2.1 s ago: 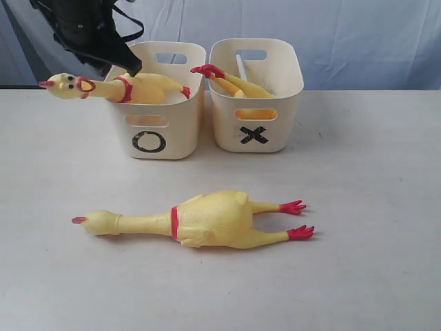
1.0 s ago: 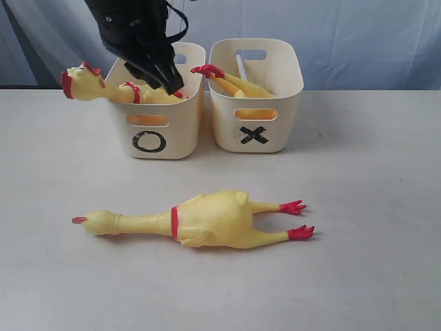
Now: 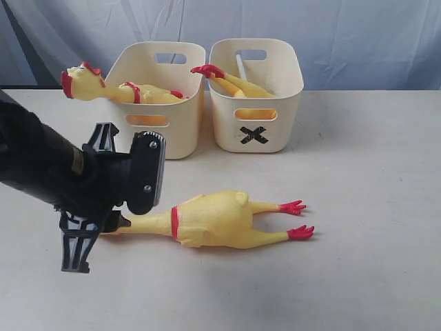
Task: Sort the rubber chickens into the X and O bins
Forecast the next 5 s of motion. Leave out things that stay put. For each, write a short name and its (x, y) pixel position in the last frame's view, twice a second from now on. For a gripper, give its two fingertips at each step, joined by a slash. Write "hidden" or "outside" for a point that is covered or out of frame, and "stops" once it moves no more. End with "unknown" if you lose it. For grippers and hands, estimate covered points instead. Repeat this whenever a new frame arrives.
yellow rubber chicken: (201, 221) (201, 221) (201, 221) (201, 221) (201, 221) (199, 217) (196, 210) (188, 150) (127, 40) (150, 40) (165, 34)
robot's left gripper: (130, 198)/(125, 225) (146, 197)/(139, 239) (150, 199)/(146, 238) (155, 208)/(152, 245) (156, 213)/(153, 251) (157, 223)/(156, 238) (149, 218)/(150, 232) (150, 185)/(157, 196) (128, 64)/(141, 67) (151, 59)/(162, 56) (173, 45)/(181, 35)

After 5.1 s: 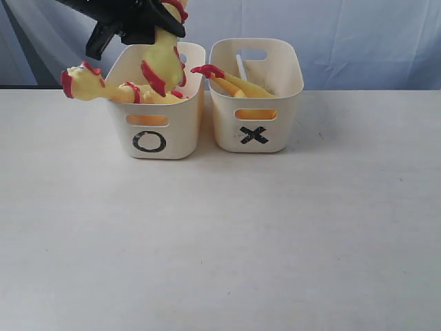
yellow rubber chicken: (167, 33) (165, 42) (167, 46) (170, 52) (172, 63) (177, 76) (183, 88) stops
robot's left gripper: (177, 43)/(185, 32) (172, 56)/(180, 45) (182, 54)/(189, 41) (186, 63)/(193, 50) (190, 71)/(196, 59) (190, 77)/(199, 61) (188, 84)/(205, 49) (197, 82)/(216, 36) (192, 38)/(192, 38) outside outside

